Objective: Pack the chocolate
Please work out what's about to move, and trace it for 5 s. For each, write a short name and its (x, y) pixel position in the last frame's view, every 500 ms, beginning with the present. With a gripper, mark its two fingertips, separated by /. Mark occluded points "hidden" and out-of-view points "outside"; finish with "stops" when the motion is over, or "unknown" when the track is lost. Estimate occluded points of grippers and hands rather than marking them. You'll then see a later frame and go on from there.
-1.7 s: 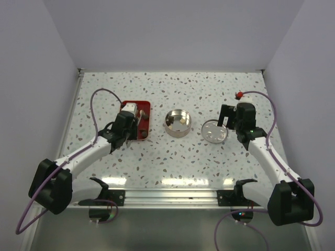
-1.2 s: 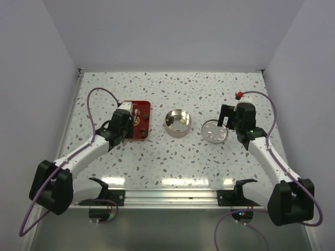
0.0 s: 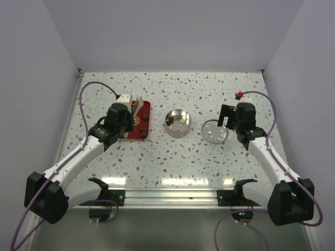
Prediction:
metal tongs: (132, 118) (159, 123) (162, 127) (156, 124) (134, 124) (134, 130) (135, 132) (137, 132) (137, 131) (136, 123) (155, 125)
dark chocolate piece: (146, 116) hidden hidden hidden (146, 116) (146, 116) (146, 116) (146, 116) (145, 116) (142, 106) (167, 109)
robot's left gripper: (129, 121)/(133, 122) (153, 127)/(158, 129) (158, 130)/(164, 133) (151, 126)/(157, 128) (130, 128)/(136, 129) (130, 134)/(136, 135) (130, 136)/(137, 137) (131, 135)/(138, 137) (132, 135)/(137, 136) (129, 128)/(134, 129) (152, 128)/(157, 130)

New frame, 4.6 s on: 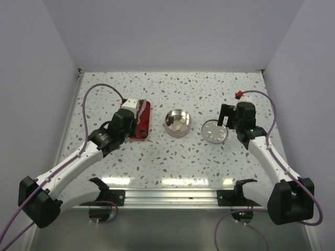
metal tongs: (135, 120) (162, 127) (162, 127) (147, 126) (139, 133) (131, 140) (132, 143) (134, 143) (134, 143) (134, 139) (138, 131)
dark chocolate piece: (141, 102) (177, 111) (175, 119) stops
robot's left gripper: (130, 125)/(135, 126) (157, 130)/(162, 132) (158, 131)/(164, 134) (141, 129)/(148, 131) (129, 141)/(136, 142) (128, 145)/(135, 146) (128, 145)/(135, 146) (129, 147)/(136, 148) (130, 148)/(135, 148) (131, 142)/(136, 142) (134, 135)/(139, 136)

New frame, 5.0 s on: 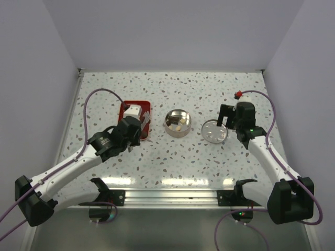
metal tongs: (138, 131) (153, 123) (164, 122) (161, 119) (133, 110) (105, 113) (104, 117) (104, 121) (102, 119) (99, 116) (98, 115)
brown chocolate piece: (146, 119) (163, 112) (177, 117) (186, 127) stops
robot's left gripper: (134, 135)/(139, 136) (150, 126)/(154, 128) (161, 124)/(166, 126) (160, 123)/(165, 125) (125, 113)/(131, 113) (104, 120)/(110, 119) (105, 125)/(110, 124) (103, 128)/(108, 127) (97, 126)/(102, 125) (95, 122)/(101, 121) (95, 122)/(104, 120)

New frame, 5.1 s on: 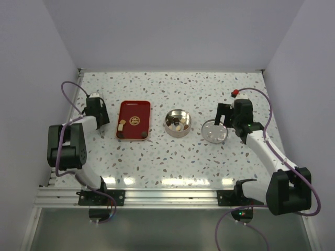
round tin lid: (215, 131) (215, 131) (215, 131) (215, 131) (215, 131) (215, 130) (215, 127) (216, 120) (210, 112) (195, 105) (189, 105)
robot's left gripper: (95, 122)/(104, 120) (93, 123)/(107, 120) (89, 117)/(105, 113) (94, 104)/(111, 101) (102, 102)/(118, 101) (105, 103)/(120, 101) (107, 103)/(123, 102) (125, 103)/(140, 105) (151, 99)/(161, 105) (170, 102)/(177, 108) (181, 106)/(186, 112)
robot's right gripper: (216, 118)/(234, 120) (216, 118)/(234, 120) (216, 118)/(234, 120) (219, 120)/(237, 122) (224, 130)/(233, 131) (226, 132)/(230, 132) (228, 129)/(228, 129) (233, 123)/(233, 123) (228, 111)/(228, 111) (206, 105)/(206, 105) (205, 105)/(205, 105)

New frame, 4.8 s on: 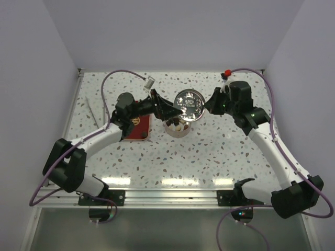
round tin lid: (189, 105) (188, 106) (187, 108) (185, 111) (182, 112) (179, 107) (179, 111) (178, 108) (183, 115) stops
robot's left gripper: (177, 106)/(182, 111) (183, 105)/(188, 108) (185, 107)/(186, 108) (185, 109)/(186, 110) (180, 107)/(181, 108) (168, 96)/(169, 98) (178, 105)/(179, 107) (180, 104)/(181, 106) (187, 110)/(188, 112) (187, 112)/(188, 113) (184, 107)/(188, 116)
robot's right gripper: (205, 104)/(205, 104) (203, 104)/(203, 104) (203, 105)/(203, 105) (198, 106)/(209, 105) (197, 105)/(210, 105) (193, 96)/(202, 100) (189, 91)/(194, 99) (191, 96)/(197, 105) (192, 104)/(196, 109) (193, 109)/(195, 112) (192, 109)/(193, 111)

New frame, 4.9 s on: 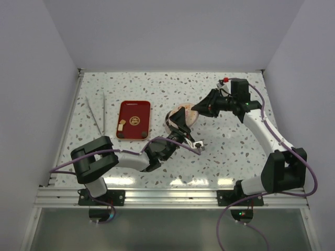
round tin lid: (184, 116) (185, 116) (187, 114) (183, 113) (184, 109) (185, 106) stops
robot's left gripper: (185, 108)/(188, 116) (181, 107)/(186, 117) (178, 108)/(185, 119) (170, 106)/(182, 118) (170, 109)/(182, 121) (156, 107)/(172, 120) (156, 110)/(168, 122) (168, 114)/(172, 120) (169, 110)/(173, 110) (168, 112)/(173, 110) (170, 110)/(175, 107)
robot's right gripper: (192, 109)/(193, 111) (191, 108)/(192, 110) (191, 105)/(192, 107) (191, 105)/(191, 106) (191, 99)/(191, 100) (191, 98)/(192, 99) (192, 95)/(192, 96) (192, 94)/(192, 95) (191, 95)/(192, 96) stops

